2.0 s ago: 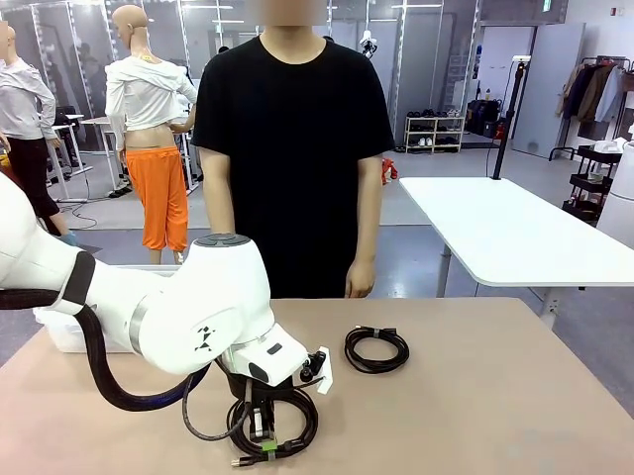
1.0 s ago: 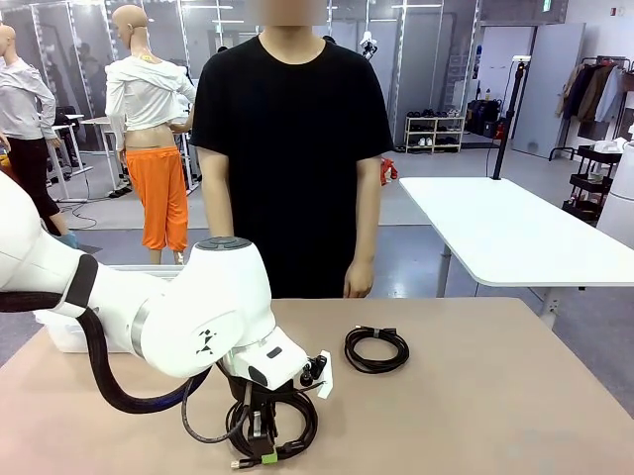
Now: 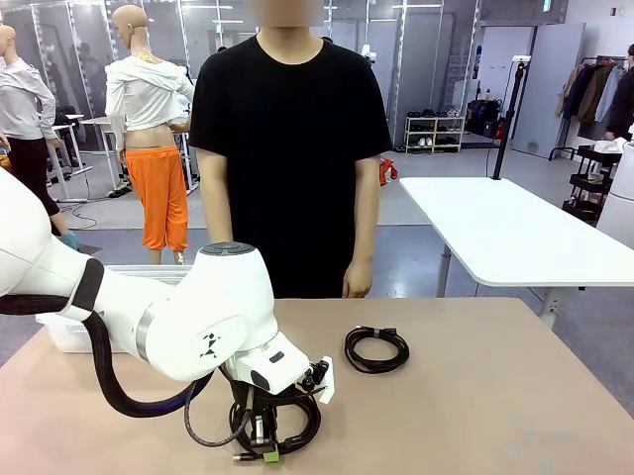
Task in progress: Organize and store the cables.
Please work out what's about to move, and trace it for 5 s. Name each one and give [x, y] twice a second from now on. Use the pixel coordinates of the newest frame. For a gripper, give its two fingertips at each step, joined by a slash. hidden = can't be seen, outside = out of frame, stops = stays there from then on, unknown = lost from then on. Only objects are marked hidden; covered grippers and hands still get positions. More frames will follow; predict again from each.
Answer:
coiled black cable: [275, 422] [275, 422] [275, 423] [275, 423] [275, 423] [275, 423] [275, 423] [278, 421] [278, 403] [271, 368] [266, 355]
robot's left gripper: [273, 459]/[274, 451] [273, 459]/[274, 451] [272, 473]/[276, 433] [273, 473]/[277, 426] [272, 473]/[276, 427] outside/[275, 433] [277, 462]/[277, 458] [279, 457]/[279, 452] [278, 446]/[279, 439] [253, 390]/[255, 384] [252, 394]/[255, 388]

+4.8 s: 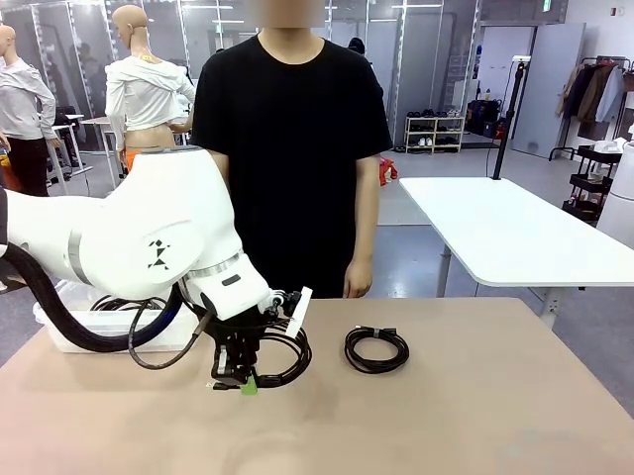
coiled black cable: [266, 354] [249, 341] [166, 278] [99, 264] [115, 286] [120, 304] stops
robot's left gripper: [251, 391]/[254, 384] [247, 384]/[250, 378] [152, 305]/[156, 300] [79, 290]/[82, 285] [106, 300]/[108, 296] [104, 297]/[115, 280] [104, 295]/[116, 276] [104, 296]/[115, 276] [104, 296]/[115, 276] [103, 295]/[114, 275] [45, 286]/[53, 268]

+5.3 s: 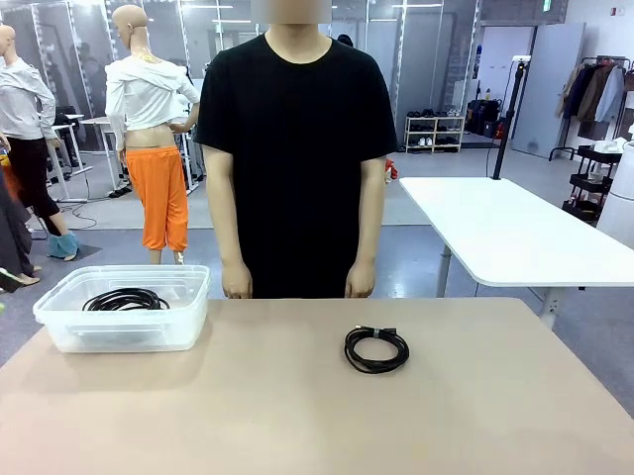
robot's left gripper: outside/[18, 288] outside stops
robot's right gripper: outside outside outside outside [432, 305]/[435, 344] [403, 316]/[404, 348] [401, 315]/[401, 347] [400, 319]/[399, 349] [387, 310]/[381, 333] [384, 312]/[377, 334] [379, 329]/[376, 336]

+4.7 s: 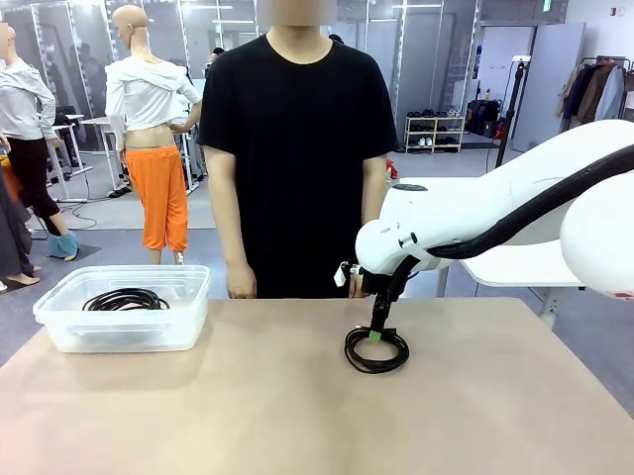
coiled black cable with grey strap: [376, 349] [376, 348] [374, 344] [368, 331] [346, 333] [313, 375] [304, 413] [305, 425] stops
robot's left gripper: outside outside outside outside outside outside outside outside [5, 347]/[37, 304] [95, 361]/[128, 314] [220, 363]/[228, 322]
robot's right gripper: [381, 321]/[376, 337] [380, 326]/[377, 336] [379, 327]/[378, 331] [372, 312]/[370, 316] [348, 304]/[347, 308] [303, 348]/[303, 353] [298, 388]/[299, 394] [304, 369]/[302, 396] [334, 342]/[329, 372] [421, 330]/[418, 362] [503, 327]/[507, 362]

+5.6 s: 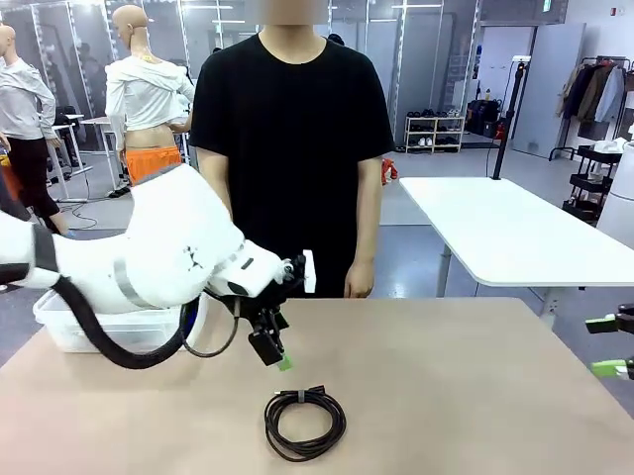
robot's left gripper: [287, 363]/[285, 325] [288, 372]/[286, 336] [288, 370]/[286, 333] [296, 402]/[292, 365] [304, 406]/[299, 371] [303, 406]/[297, 370] [303, 406]/[298, 371] [308, 419]/[304, 382] [304, 407]/[304, 404] [304, 400]/[304, 396] [301, 394]/[301, 389]

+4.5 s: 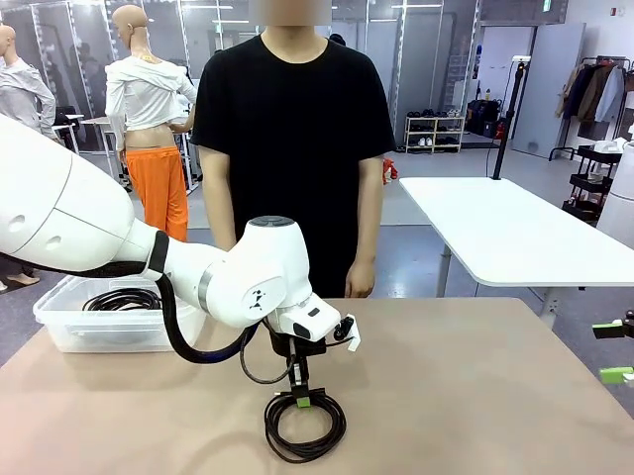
coiled black cable with grey strap: [305, 426] [303, 418] [281, 376] [253, 360] [215, 334] [177, 308] [127, 285] [102, 277] [114, 291] [120, 299] [122, 302]
robot's left gripper: [304, 400]/[304, 396] [301, 394]/[301, 389] [281, 343]/[282, 337] [261, 335]/[264, 329] [262, 334]/[264, 328] [187, 282]/[190, 277] [115, 254]/[120, 249] [114, 256]/[117, 252] [123, 272]/[128, 267] [120, 279]/[134, 263] [120, 278]/[135, 259]

